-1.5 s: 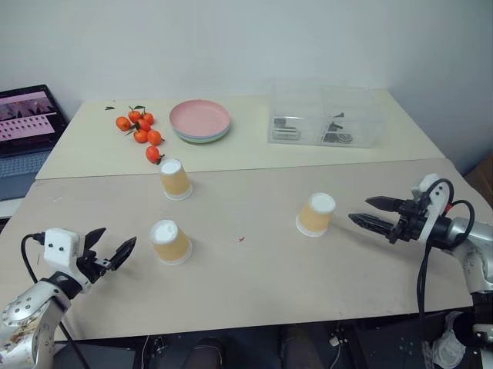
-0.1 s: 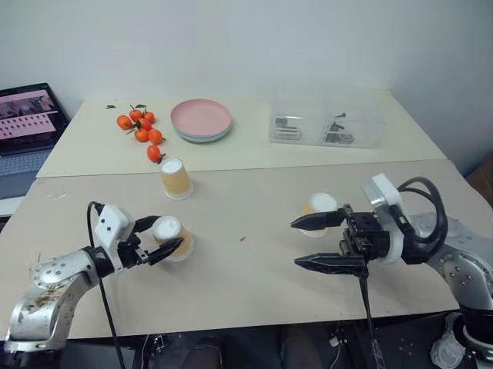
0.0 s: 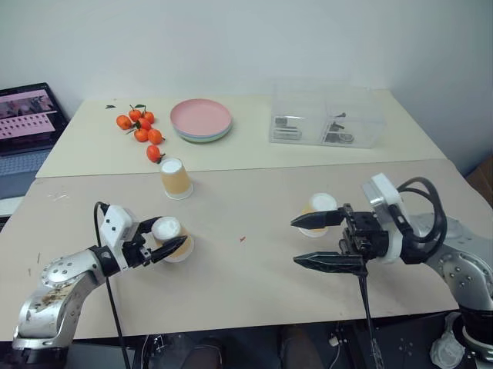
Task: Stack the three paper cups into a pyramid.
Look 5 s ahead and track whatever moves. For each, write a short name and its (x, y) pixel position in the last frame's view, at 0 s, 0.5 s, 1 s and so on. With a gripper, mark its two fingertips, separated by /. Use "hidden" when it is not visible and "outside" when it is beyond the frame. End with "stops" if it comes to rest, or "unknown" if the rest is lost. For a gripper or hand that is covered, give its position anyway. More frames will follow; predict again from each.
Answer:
tan paper cup: (173, 239) (204, 232) (236, 224) (255, 219) (255, 219) (257, 224) stops
tan paper cup: (176, 179) (176, 179) (176, 179) (176, 179) (176, 179) (177, 179) (180, 177) (179, 177) (182, 176) (197, 190) (212, 207)
left gripper: (188, 236)/(164, 218) (219, 230)/(197, 210) (250, 224)/(230, 203) (268, 217)/(250, 195) (243, 195)/(223, 177) (195, 171)/(167, 164) (181, 186)/(153, 183) (182, 173)/(155, 170) (196, 163)/(169, 160) (206, 181)/(186, 173) (223, 202)/(206, 187)
right gripper: (293, 259)/(290, 224) (302, 253)/(303, 219) (310, 246)/(316, 215) (316, 242)/(324, 211) (312, 240)/(319, 209) (307, 236)/(313, 205) (307, 234)/(314, 203) (311, 233)/(319, 202) (313, 232)/(322, 201) (315, 230)/(324, 198) (315, 229)/(324, 197)

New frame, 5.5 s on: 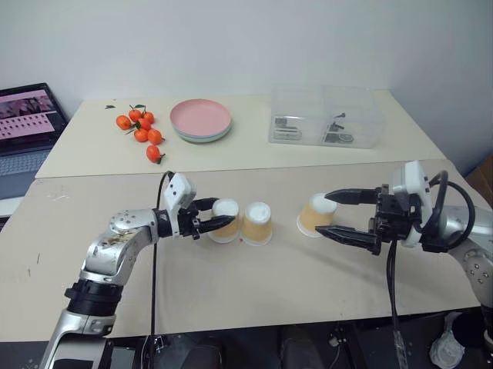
tan paper cup: (316, 215) (316, 215) (316, 215) (316, 215) (316, 215) (316, 215) (313, 217) (302, 189) (279, 171) (256, 186) (233, 201)
left gripper: (236, 218)/(220, 198) (235, 220)/(218, 199) (229, 213)/(213, 190) (224, 226)/(213, 192) (235, 232)/(225, 196) (234, 229)/(222, 194) (231, 225)/(217, 191) (212, 228)/(194, 198) (204, 228)/(185, 201) (209, 226)/(189, 199) (213, 224)/(193, 197)
right gripper: (315, 228)/(324, 196) (316, 225)/(325, 194) (323, 225)/(333, 195) (344, 224)/(359, 201) (330, 219)/(347, 197) (320, 217)/(337, 196) (312, 217)/(327, 198) (301, 190)/(317, 170) (281, 171)/(294, 148) (259, 186)/(264, 159) (236, 201)/(234, 171)

